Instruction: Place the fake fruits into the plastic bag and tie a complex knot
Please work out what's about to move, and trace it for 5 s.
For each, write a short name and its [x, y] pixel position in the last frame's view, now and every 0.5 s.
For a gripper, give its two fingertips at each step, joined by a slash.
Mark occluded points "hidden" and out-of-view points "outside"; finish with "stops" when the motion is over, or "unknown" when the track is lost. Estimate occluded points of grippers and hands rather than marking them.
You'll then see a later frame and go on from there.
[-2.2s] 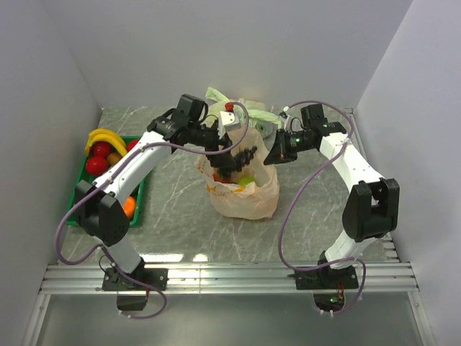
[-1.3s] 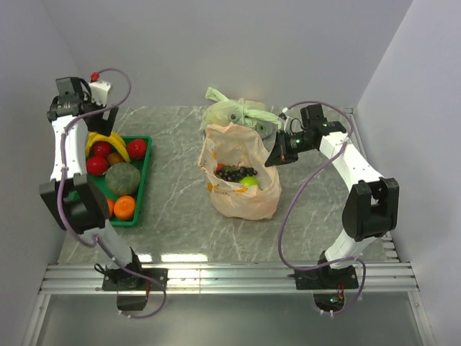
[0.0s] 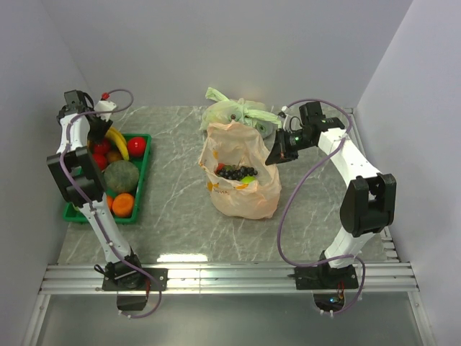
yellow banana bunch: [109, 139] [109, 138] [151, 125] [225, 151] [246, 180] [232, 189] [235, 188] [229, 193] [228, 191] [232, 187] hidden
robot's left gripper: [92, 137]/[102, 142] [93, 141]/[97, 143] [95, 114]/[100, 117] [218, 127]/[221, 132] [230, 156]/[235, 167] [219, 119]/[231, 140] [237, 173]/[231, 200] [258, 184]/[243, 210] [263, 196]/[253, 210] [264, 195]/[264, 195] [283, 157]/[283, 157]
robot's right gripper: [266, 164]/[266, 164] [266, 163]/[266, 163] [265, 162]/[265, 162] [264, 164]/[264, 164] [263, 163]/[263, 163] [263, 158]/[263, 158] [253, 151]/[253, 151] [244, 153]/[244, 153] [243, 152]/[243, 152] [263, 138]/[274, 139] [288, 163]/[304, 150]

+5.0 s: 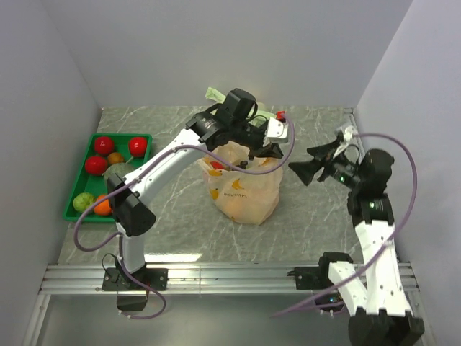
orange plastic bag with banana print: [242, 181] [244, 178] [243, 175] [251, 170] [251, 170] [250, 171] [245, 165] [230, 182] [228, 185] [224, 190] [225, 190]
robot's left gripper: [283, 157]/[283, 157] [288, 148]/[288, 148] [243, 103]/[249, 125] [210, 117]/[213, 147] [219, 127]/[215, 155] [220, 144]/[220, 144] [202, 117]/[202, 117] [185, 151]/[185, 151] [181, 149]/[181, 149] [169, 185]/[169, 185] [172, 182]/[172, 182]
robot's right gripper: [289, 162]/[305, 149] [266, 163]/[281, 148] [273, 160]/[273, 160] [280, 144]/[280, 144] [278, 147]/[278, 147] [277, 148]/[277, 148] [285, 139]/[285, 139] [287, 154]/[287, 154] [276, 164]/[276, 164] [269, 179]/[269, 179] [272, 181]/[272, 181]

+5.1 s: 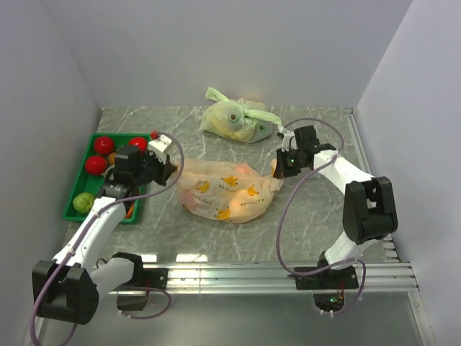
robot's left gripper: [176, 167]/[176, 167] [197, 162]/[197, 162] [217, 168]/[217, 168] [211, 161]/[211, 161] [178, 157]/[178, 157] [198, 135]/[207, 167] [223, 167]/[223, 195] [226, 154]/[227, 180] [232, 171]/[229, 194] [230, 170]/[230, 196] [231, 163]/[230, 188]
robot's right gripper: [275, 177]/[275, 177] [254, 157]/[254, 157] [229, 165]/[229, 165] [234, 165]/[234, 165] [257, 161]/[257, 161] [258, 164]/[258, 164] [259, 167]/[259, 167] [259, 173]/[259, 173] stops

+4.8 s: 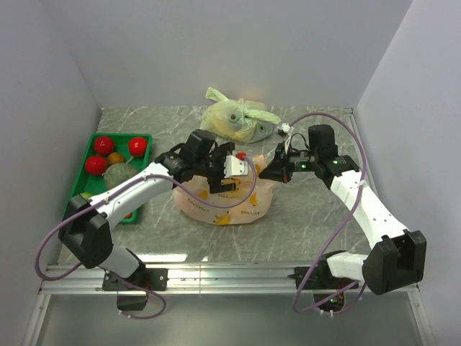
orange plastic bag with banana print: [224, 192] [222, 192] [222, 194] [219, 191] [219, 190] [220, 190] [221, 190] [226, 188] [236, 199] [238, 203] [234, 201]
robot's left gripper: [231, 160]/[232, 186] [232, 178]/[229, 196] [227, 203]/[227, 203] [223, 189]/[223, 189] [225, 189]/[225, 189] [225, 189]/[225, 189] [226, 188]/[226, 188] [241, 189]/[241, 189] [242, 208]/[242, 208] [241, 212]/[237, 221] [184, 152]/[194, 175]
robot's right gripper: [259, 175]/[259, 175] [259, 175]/[259, 175] [255, 166]/[255, 166] [254, 171]/[262, 164] [264, 166]/[274, 161] [271, 176]/[279, 170] [247, 183]/[252, 172] [260, 164]/[260, 164] [255, 178]/[255, 178] [248, 187]/[248, 187] [248, 183]/[248, 183]

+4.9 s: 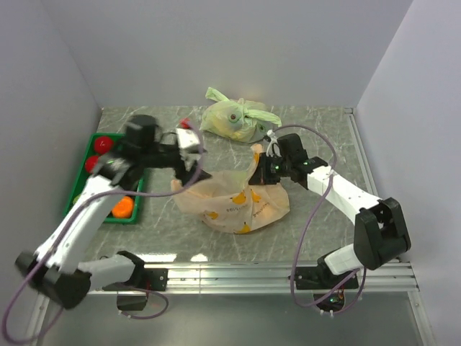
robot's left gripper: [208, 154]/[213, 177] [170, 177]/[184, 190] [190, 189]/[190, 189] [190, 186]/[190, 186] [190, 186]/[190, 186] [190, 188]/[190, 188] [196, 169]/[196, 169] [201, 164]/[201, 164] [198, 165]/[198, 165] [204, 174]/[204, 174] [211, 179]/[211, 179]
robot's right gripper: [249, 183]/[249, 183] [247, 188]/[247, 188] [244, 193]/[244, 193] [243, 180]/[258, 169] [237, 187]/[245, 163] [220, 206]/[225, 183] [214, 207]/[214, 207] [216, 211]/[217, 208] [223, 209]/[226, 193] [247, 181]/[259, 162] [244, 194]/[253, 176]

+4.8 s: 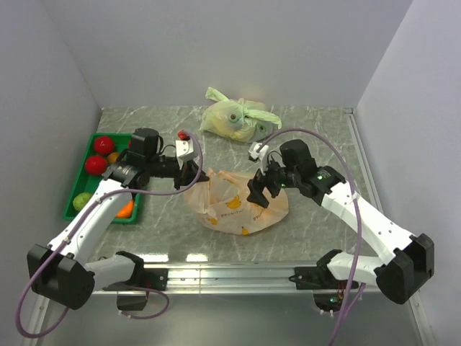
robot's left gripper: [209, 179]/[209, 179] [225, 177]/[225, 177] [240, 168]/[240, 168] [242, 170]/[242, 170] [242, 171]/[242, 171] [246, 172]/[246, 172] [235, 145]/[238, 160] [217, 139]/[221, 157] [227, 177]/[227, 177] [218, 158]/[224, 180] [222, 166]/[232, 184]
robot's right gripper: [247, 198]/[257, 179] [238, 182]/[238, 182] [236, 184]/[236, 184] [231, 184]/[232, 181] [231, 185]/[234, 179] [229, 182]/[231, 177] [231, 181]/[231, 181] [233, 181]/[233, 181] stops

